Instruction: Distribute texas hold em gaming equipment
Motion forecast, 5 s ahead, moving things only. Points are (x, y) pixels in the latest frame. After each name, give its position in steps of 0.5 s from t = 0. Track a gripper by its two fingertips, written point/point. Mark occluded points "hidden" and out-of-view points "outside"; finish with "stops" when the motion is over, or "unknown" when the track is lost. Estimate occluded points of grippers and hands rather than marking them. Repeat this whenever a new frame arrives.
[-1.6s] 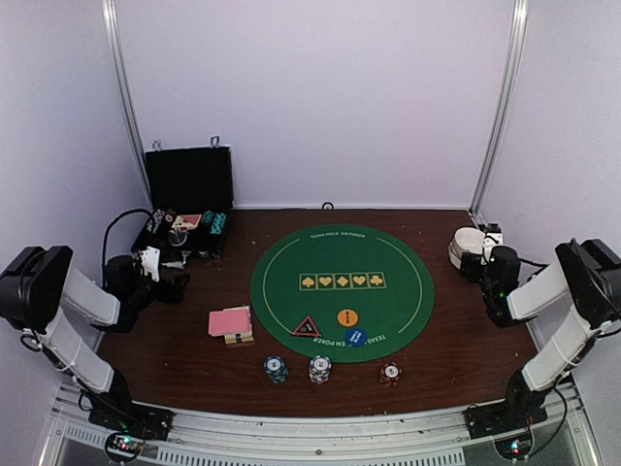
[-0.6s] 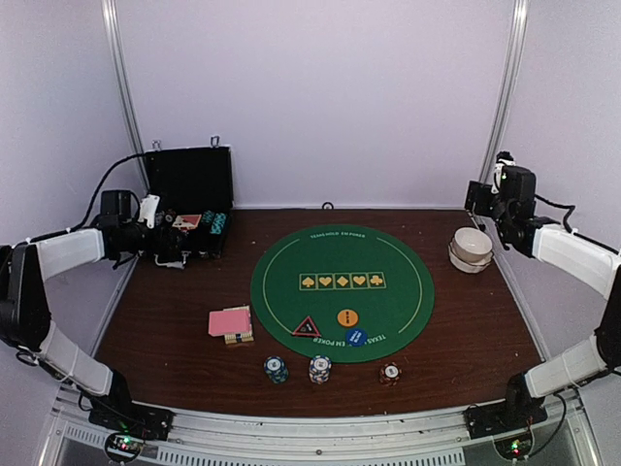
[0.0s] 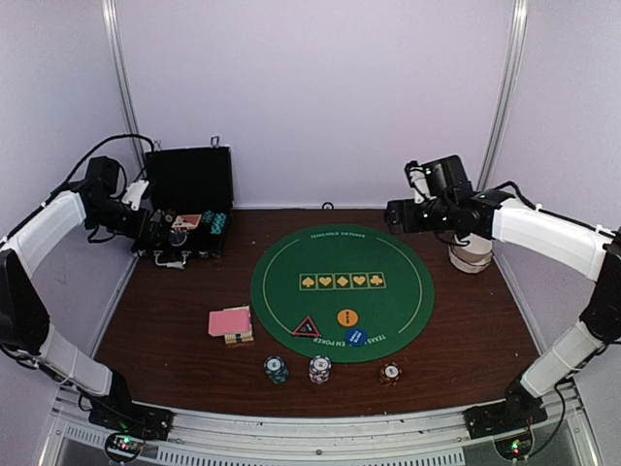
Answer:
red and black triangular marker: (307, 328) (307, 328) (307, 328) (307, 328) (307, 328) (307, 329) (308, 329) hidden hidden hidden (270, 304)
right gripper: (388, 231)/(388, 207) (362, 270)/(355, 248) (336, 309)/(323, 290) (314, 342)/(296, 324) (315, 344)/(295, 327) (318, 348)/(299, 331) (315, 341)/(298, 324) (297, 318)/(282, 300) (277, 314)/(261, 301) (273, 320)/(258, 306) (275, 325)/(261, 307)

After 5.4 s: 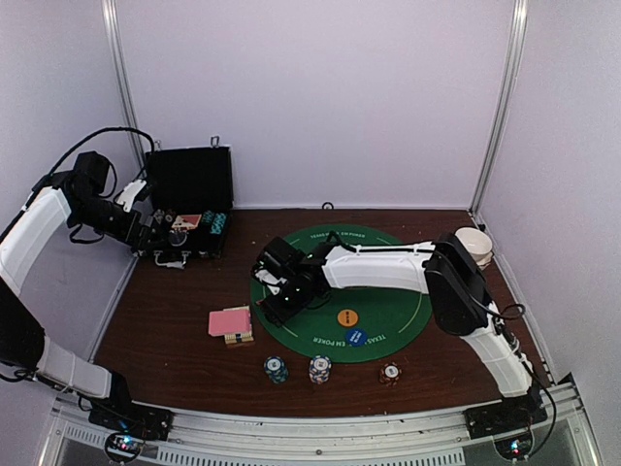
orange round button: (347, 317) (347, 317) (347, 317) hidden hidden hidden hidden hidden hidden (343, 241) (343, 241)
right gripper: (277, 325)/(261, 307) (276, 314)/(260, 297) (289, 311)/(271, 291) (325, 324)/(313, 303) (340, 326)/(330, 305) (344, 322)/(336, 299) (345, 297)/(339, 275) (340, 262)/(335, 241) (338, 248)/(333, 227) (339, 246)/(334, 225) (342, 267)/(335, 245)

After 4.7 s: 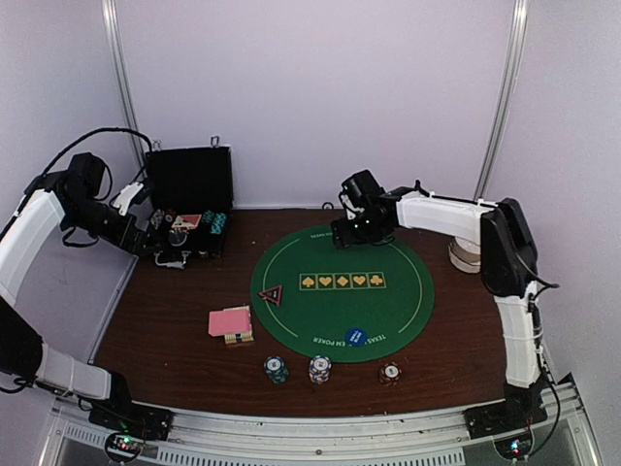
blue round button: (356, 337) hidden hidden hidden hidden (378, 337) stops
right gripper: (339, 248)/(333, 225) (344, 280)/(336, 258) (350, 312)/(339, 290) (355, 345)/(341, 323) (373, 350)/(358, 328) (377, 346)/(363, 321) (386, 365)/(367, 340) (389, 381)/(369, 357) (391, 381)/(372, 361) (393, 379)/(376, 362) (383, 357)/(367, 340)

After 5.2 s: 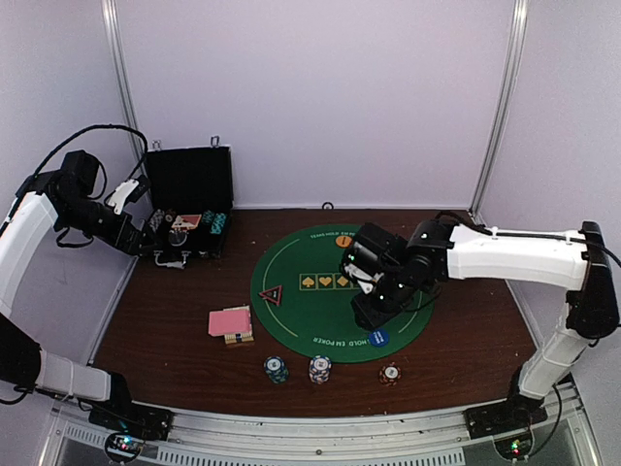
right gripper: (371, 330)/(355, 313) (363, 257)/(348, 249) (360, 254)/(346, 247) (363, 254)/(346, 246) (356, 247)/(346, 232) (361, 305)/(347, 281) (384, 362)/(366, 338) (388, 378)/(370, 354) (388, 383)/(371, 361) (390, 382)/(374, 363) (390, 374)/(374, 356)

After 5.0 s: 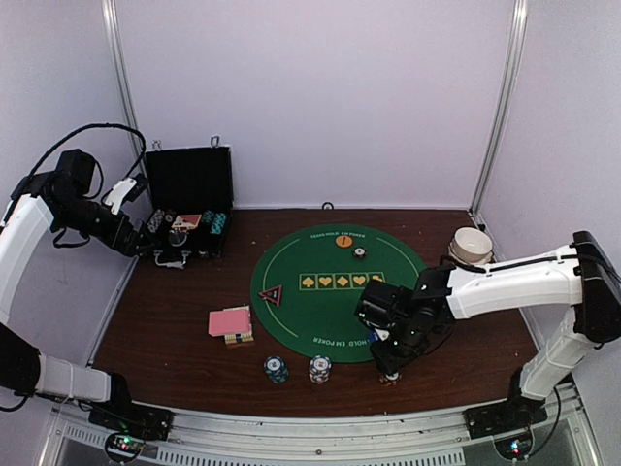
right gripper: (390, 374)/(374, 355) (331, 334)/(315, 315) (297, 326)/(282, 308) (283, 322)/(268, 305) (284, 321)/(268, 297) (327, 311)/(313, 285) (388, 373)/(370, 348) (385, 387)/(367, 362) (389, 384)/(373, 365) (390, 380)/(375, 362) (395, 351)/(381, 332)

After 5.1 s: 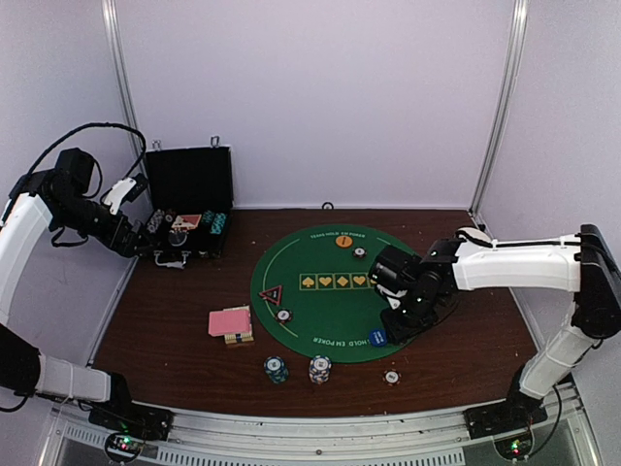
blue and white poker chips: (320, 364) (320, 364) (320, 364) (320, 364) (320, 364) hidden hidden hidden hidden (321, 322) (357, 251)
right gripper: (397, 344)/(383, 324) (396, 341)/(382, 321) (395, 346)/(380, 321) (375, 327)/(360, 301) (335, 367)/(315, 345) (321, 377)/(298, 354) (320, 380)/(299, 359) (318, 374)/(300, 357) (317, 360)/(299, 342) (323, 328)/(307, 310) (359, 256)/(346, 241)

